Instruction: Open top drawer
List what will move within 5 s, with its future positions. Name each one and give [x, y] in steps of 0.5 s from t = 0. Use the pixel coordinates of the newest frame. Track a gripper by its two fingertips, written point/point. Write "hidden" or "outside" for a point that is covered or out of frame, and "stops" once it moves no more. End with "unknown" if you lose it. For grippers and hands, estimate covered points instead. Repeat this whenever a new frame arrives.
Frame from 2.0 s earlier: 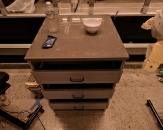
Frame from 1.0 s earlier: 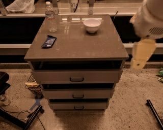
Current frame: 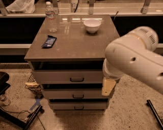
robot gripper with yellow fingers: [105, 95]/[105, 61] [96, 97]/[99, 62] [94, 99]/[96, 63] [92, 101]/[94, 66] [91, 105]/[91, 72] [88, 104]/[88, 71] [83, 105]/[83, 72] [81, 106]/[81, 73] [78, 106]/[79, 74] [76, 99]/[77, 77] [76, 86]/[77, 82]

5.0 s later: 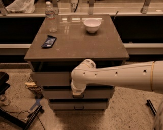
gray drawer with black handle: [77, 74] [77, 76] [77, 78] [77, 79] [77, 80] [77, 81] [77, 82] stops
robot gripper with yellow fingers: [76, 86]/[77, 82] [76, 88]/[77, 85] [76, 91]/[77, 87] [76, 93]/[77, 89] [76, 94]/[77, 90] [76, 96]/[77, 92] [76, 97]/[77, 94] [76, 99]/[77, 96] stops

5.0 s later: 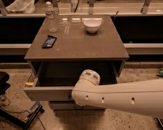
robot gripper with yellow fingers: [77, 100]/[77, 96] [81, 91]/[81, 88] [85, 77]/[85, 73] [87, 70]/[88, 66] [90, 73]/[91, 70] [91, 75]/[91, 72] [91, 79]/[91, 75] [92, 83]/[92, 80] [93, 87]/[93, 84] [94, 88]/[94, 85] [93, 86]/[93, 83]

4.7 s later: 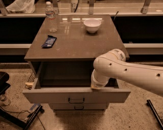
gray drawer with black handle: [77, 84] [77, 84] [77, 84] [77, 84] [77, 84] [76, 87] [76, 91] [76, 96] [76, 99] stops
robot gripper with yellow fingers: [94, 88]/[94, 86] [93, 85]/[93, 82] [92, 81]/[92, 78] [92, 80]/[92, 78] [96, 89]/[95, 86] [97, 94]/[97, 91] [100, 100]/[99, 97] [104, 110]/[104, 107] [107, 114]/[105, 110] [106, 115]/[106, 108] [104, 119]/[108, 102]

